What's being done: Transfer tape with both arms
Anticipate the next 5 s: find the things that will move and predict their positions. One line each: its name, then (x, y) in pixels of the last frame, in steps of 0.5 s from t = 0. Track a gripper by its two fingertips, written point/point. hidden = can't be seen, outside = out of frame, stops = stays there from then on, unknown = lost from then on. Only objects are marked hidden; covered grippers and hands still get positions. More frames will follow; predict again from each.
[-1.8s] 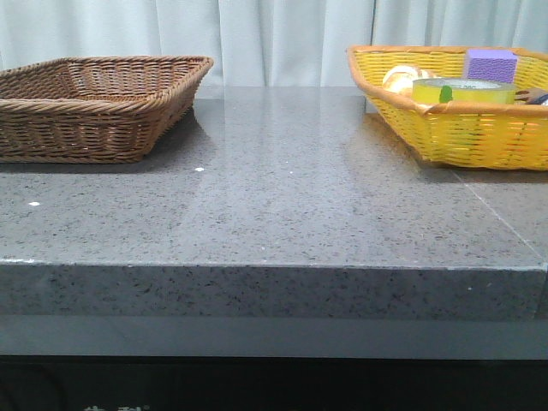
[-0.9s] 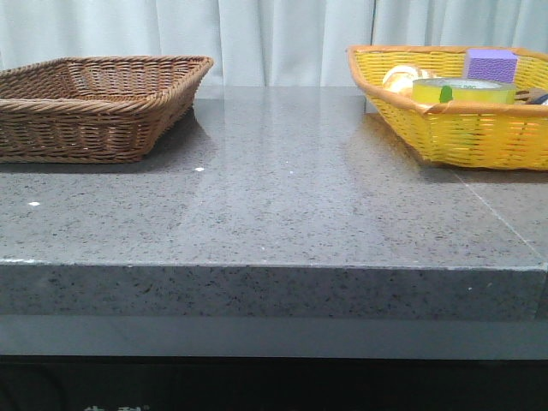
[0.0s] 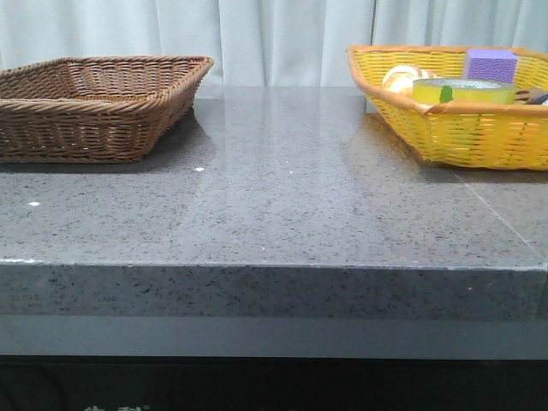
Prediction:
yellow tape roll: (464, 105) (464, 105) (464, 105) (464, 105) (464, 105) (464, 105) (464, 105) (469, 54) (389, 8) (291, 52) (270, 125)
robot's right gripper: outside outside outside outside outside (479, 65)/(523, 67) (470, 106)/(501, 107) (488, 65)/(506, 66) outside (298, 44)/(315, 43) (285, 125)/(301, 120)

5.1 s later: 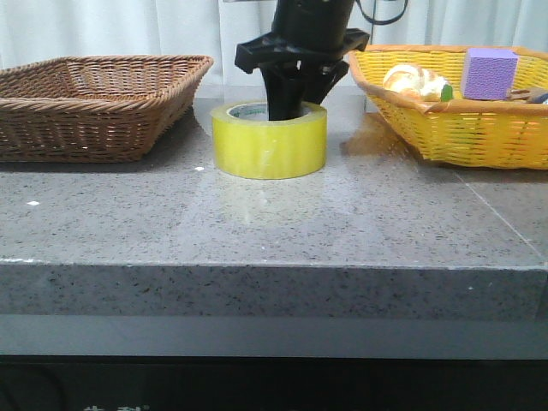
yellow tape roll: (269, 140) (269, 140) (269, 140) (269, 140) (269, 140) (269, 140) (269, 140) (269, 140) (262, 133) (264, 39) (174, 3)
robot's left gripper: outside outside outside outside outside (217, 41)/(230, 58) (265, 104)/(279, 120) (268, 148)/(281, 165) (274, 154)/(279, 160) (286, 46)/(296, 49) outside
robot's right gripper: (281, 122)/(303, 116) outside outside outside outside outside stops

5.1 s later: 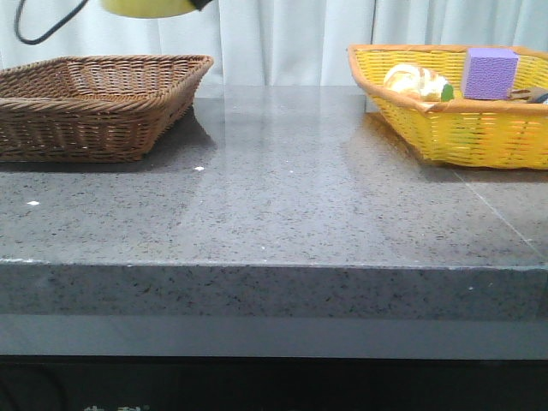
yellow tape roll: (151, 0) (60, 53) (65, 86) (74, 98) stops
robot's left gripper: outside (93, 62)/(108, 65) (94, 79)/(122, 84) outside outside outside outside stops

